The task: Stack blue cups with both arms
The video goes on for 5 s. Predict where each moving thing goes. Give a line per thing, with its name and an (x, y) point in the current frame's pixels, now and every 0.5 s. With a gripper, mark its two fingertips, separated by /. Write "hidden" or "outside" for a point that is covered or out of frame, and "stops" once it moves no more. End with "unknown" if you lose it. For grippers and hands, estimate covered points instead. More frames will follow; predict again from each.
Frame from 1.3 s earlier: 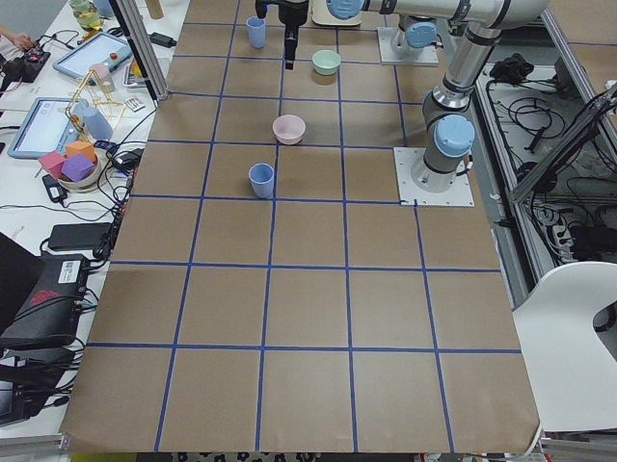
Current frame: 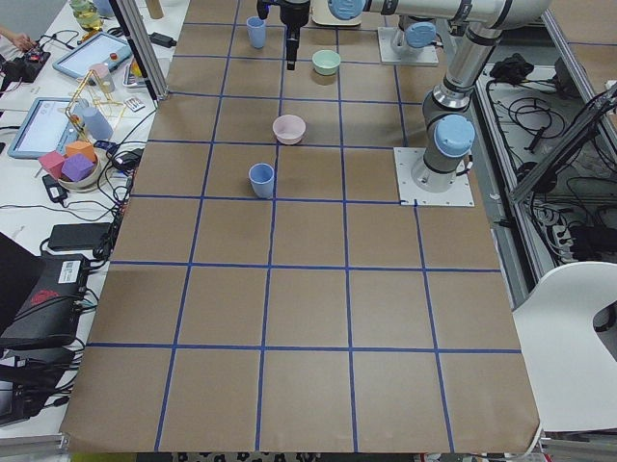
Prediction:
blue cup: (261, 180) (261, 180) (261, 180) (261, 180) (261, 180) (255, 163) (240, 123) (249, 101) (266, 87) (271, 83) (271, 83)
blue cup: (256, 32) (256, 32) (256, 32) (256, 32) (256, 32) (256, 32) hidden hidden (259, 13) (260, 17) (260, 24)
left gripper: outside outside outside outside outside (251, 22)/(252, 19) (251, 21)/(252, 19) (253, 15)/(254, 13) (255, 6)/(256, 4) (256, 9)/(257, 7) (256, 15)/(257, 13)
right gripper: (291, 70)/(291, 65) (289, 73)/(290, 68) (276, 100)/(276, 94) (267, 132)/(267, 125) (263, 160)/(263, 153) (255, 157)/(255, 151) (240, 115)/(240, 112) (249, 93)/(249, 90) (266, 80)/(266, 77) (273, 68)/(273, 64) (276, 56)/(276, 52)

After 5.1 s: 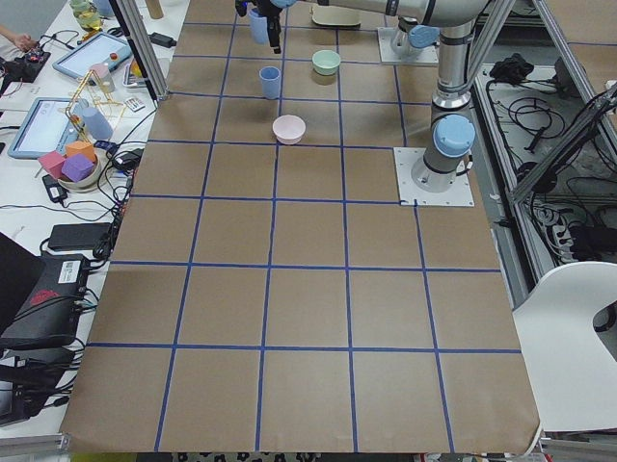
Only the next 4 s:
blue cup: (260, 26) (265, 38) (270, 50) (271, 58) (270, 64) (270, 70) stops
left gripper: (256, 17)/(257, 15) (261, 29)/(262, 27) (266, 40)/(267, 38) (266, 44)/(267, 41) (264, 44)/(265, 41) (262, 44)/(263, 40) outside outside outside
right gripper: (277, 53)/(277, 48) (280, 60)/(281, 55) (284, 66)/(285, 62) stops

